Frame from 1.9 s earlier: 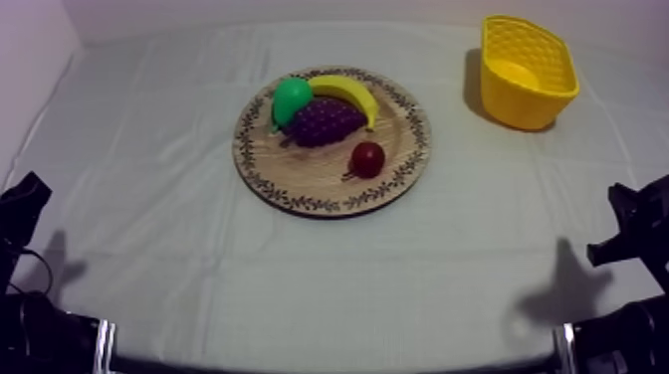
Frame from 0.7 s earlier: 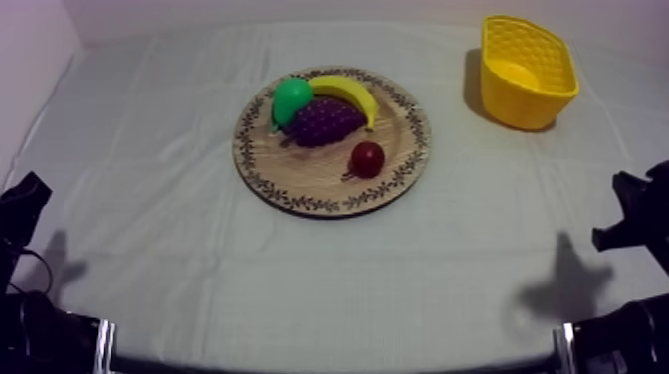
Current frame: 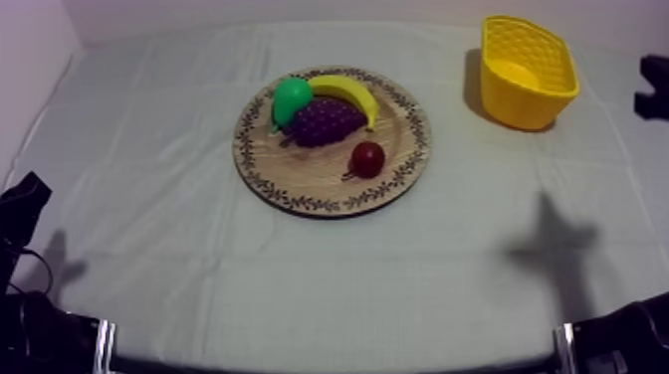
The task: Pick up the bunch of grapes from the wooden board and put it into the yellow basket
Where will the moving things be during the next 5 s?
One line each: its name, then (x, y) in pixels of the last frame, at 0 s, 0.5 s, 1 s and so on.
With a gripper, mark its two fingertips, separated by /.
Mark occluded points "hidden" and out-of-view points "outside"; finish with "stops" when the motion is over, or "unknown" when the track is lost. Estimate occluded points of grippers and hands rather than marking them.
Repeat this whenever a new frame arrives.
robot's right gripper: (647, 65)/(648, 65) outside outside outside outside outside (365, 8)/(365, 7) (350, 16)/(351, 11) (341, 71)/outside (331, 118)/(348, 48) (324, 151)/(338, 89)

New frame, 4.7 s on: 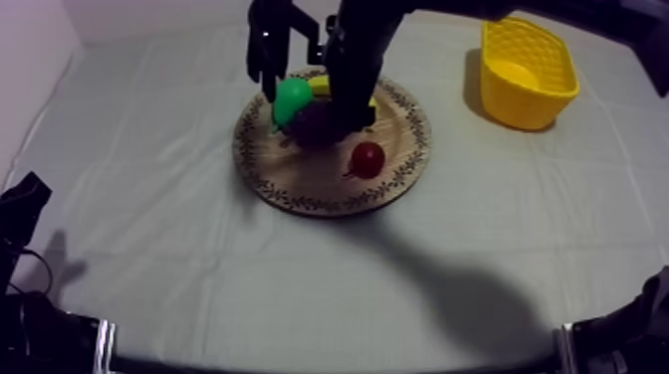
purple bunch of grapes: (324, 122) (324, 122) (324, 122) (324, 122) (327, 119) (343, 101) (412, 70) (502, 57) (536, 59) (543, 28) (538, 18)
robot's right gripper: (328, 131)/(344, 65) (321, 156)/(336, 97) (316, 157)/(330, 102) (308, 159)/(324, 104) (314, 149)/(326, 110) (323, 129)/(338, 90) (386, 93)/(409, 55) (482, 73)/(518, 46) (503, 74)/(548, 64) (516, 22)/(559, 22) (510, 16)/(550, 18)

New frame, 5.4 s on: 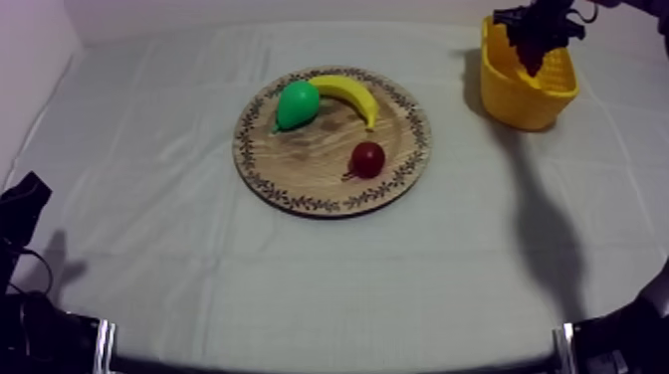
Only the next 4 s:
purple bunch of grapes: (529, 41) (529, 64) (522, 75) stops
robot's right gripper: (502, 43)/(540, 44) (501, 54)/(546, 56) (507, 50)/(561, 53) (550, 58)/(585, 60) (589, 146)/(591, 146) (615, 177)/(616, 177) (640, 172)/(641, 172) (637, 185)/(637, 185) (626, 189)/(626, 189)

